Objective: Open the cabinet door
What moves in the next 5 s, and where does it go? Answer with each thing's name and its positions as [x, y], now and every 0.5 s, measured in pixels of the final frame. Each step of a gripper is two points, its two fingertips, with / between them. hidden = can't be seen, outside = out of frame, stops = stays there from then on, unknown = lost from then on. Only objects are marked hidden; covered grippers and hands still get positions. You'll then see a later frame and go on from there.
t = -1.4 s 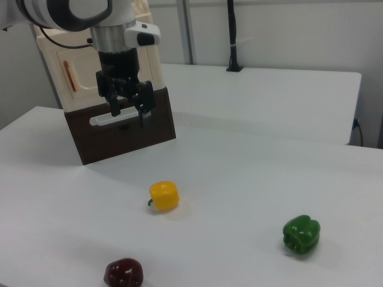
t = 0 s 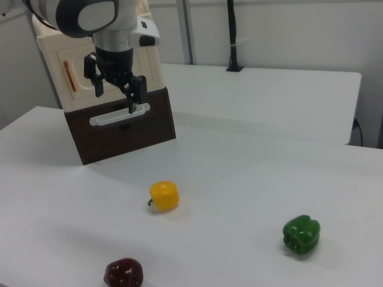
cream cabinet door with orange handle: [107, 66] [107, 66] [107, 66] [107, 66] [107, 66] [107, 66] [107, 66] [107, 66] [107, 66] [110, 68] [113, 71]
gripper: [132, 111]/[101, 97] [122, 88]/[91, 80] [86, 68]/[59, 67] [80, 69]/[62, 73] [81, 76]/[70, 79] [81, 76]/[69, 79] [81, 76]/[68, 79] [76, 76]/[63, 79] [73, 77]/[68, 78] [72, 77]/[68, 78] [80, 85]/[76, 86]

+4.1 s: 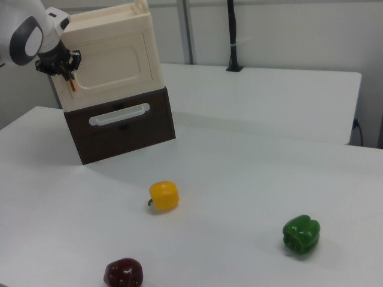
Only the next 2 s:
cream cabinet door with orange handle: [107, 66] [110, 69] [113, 72] [136, 73] [159, 73]
gripper: [72, 77]/[68, 78] [73, 78]/[68, 79] [82, 86]/[78, 87] [135, 105]/[117, 103] [146, 118]/[121, 110]

